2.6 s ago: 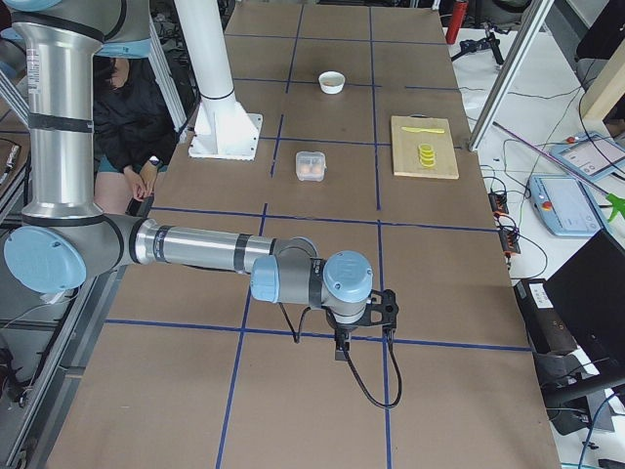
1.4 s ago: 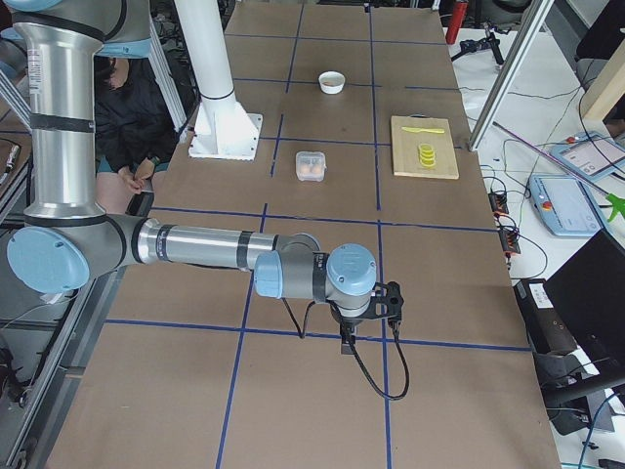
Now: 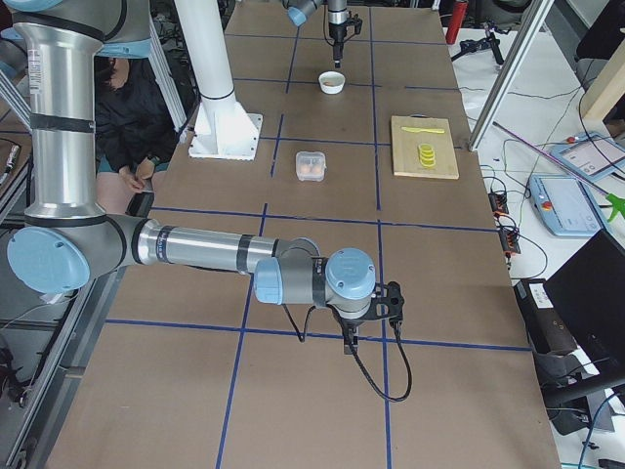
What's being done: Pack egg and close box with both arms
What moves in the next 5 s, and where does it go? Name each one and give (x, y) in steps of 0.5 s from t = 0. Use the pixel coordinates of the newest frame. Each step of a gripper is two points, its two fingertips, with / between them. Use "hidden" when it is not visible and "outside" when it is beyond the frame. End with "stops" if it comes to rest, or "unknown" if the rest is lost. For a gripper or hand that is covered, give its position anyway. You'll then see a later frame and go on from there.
robot's left gripper: (339, 60)/(336, 68) (335, 70)/(332, 78) (333, 74)/(330, 83) (331, 76)/(328, 85) (330, 79)/(327, 88) (330, 80)/(327, 88) (329, 80)/(326, 88) stops

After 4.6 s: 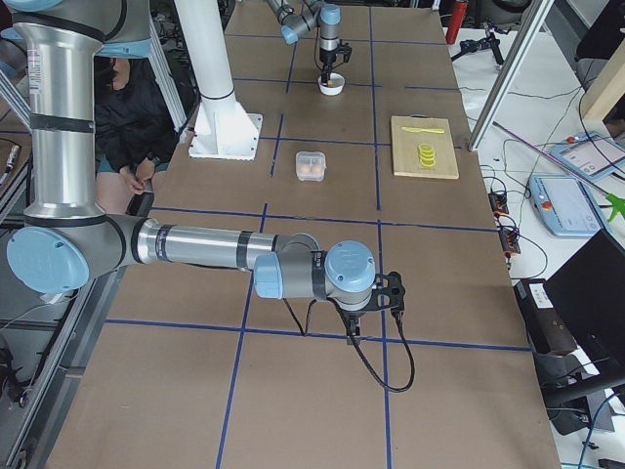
brown egg: (330, 84) (330, 84) (330, 83) (331, 77) (333, 70) (337, 80) (333, 106) (322, 137) (317, 150) (316, 154) (316, 159)
robot's left gripper: (326, 83)/(323, 90) (326, 84)/(324, 90) (326, 84)/(324, 89) (327, 82)/(325, 87) (329, 70)/(327, 74) (340, 78)/(337, 80) (335, 110)/(330, 111) (323, 141)/(316, 142) (318, 152)/(311, 153) (318, 152)/(310, 154) (328, 144)/(315, 147)

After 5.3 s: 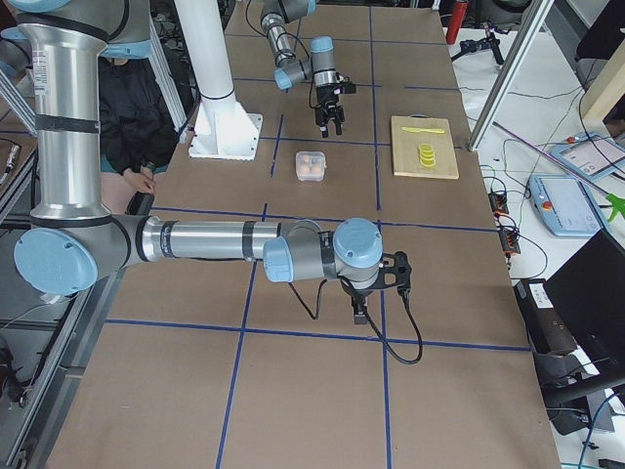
robot's left gripper: (338, 135)/(326, 137) (352, 104)/(342, 108) (365, 71)/(359, 77) (382, 46)/(377, 55) (394, 28)/(387, 39) (394, 26)/(387, 37) (392, 27)/(384, 38) (390, 17)/(381, 28) outside/(381, 8) outside outside
robot's right gripper: (357, 278)/(360, 313) (359, 228)/(359, 258) (344, 199)/(342, 223) (319, 193)/(318, 196) (306, 179)/(306, 179) (311, 148)/(311, 148) (317, 122)/(317, 123) (334, 112)/(334, 129) (356, 139)/(361, 158) (364, 201)/(376, 223) (353, 256)/(363, 286)

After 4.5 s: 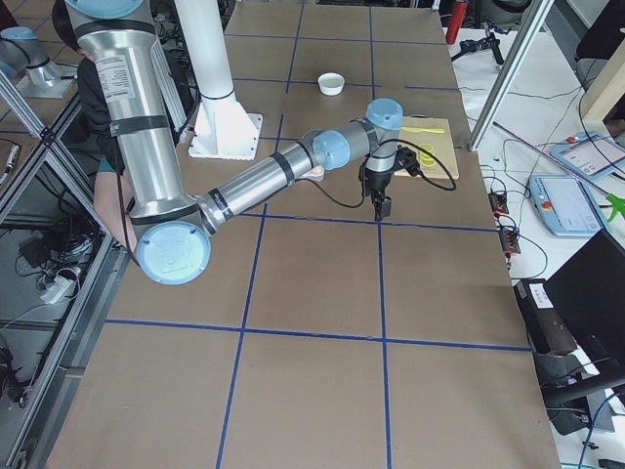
robot's left gripper: outside outside outside stops
robot's right gripper: (364, 198)/(376, 220) (353, 255)/(363, 285) (352, 268)/(360, 300) (350, 274)/(357, 306) (349, 276)/(355, 309) (347, 280)/(351, 314) (349, 284)/(353, 318) (349, 297)/(352, 332) (349, 301)/(352, 337) (352, 298)/(353, 333) (355, 296)/(356, 331)

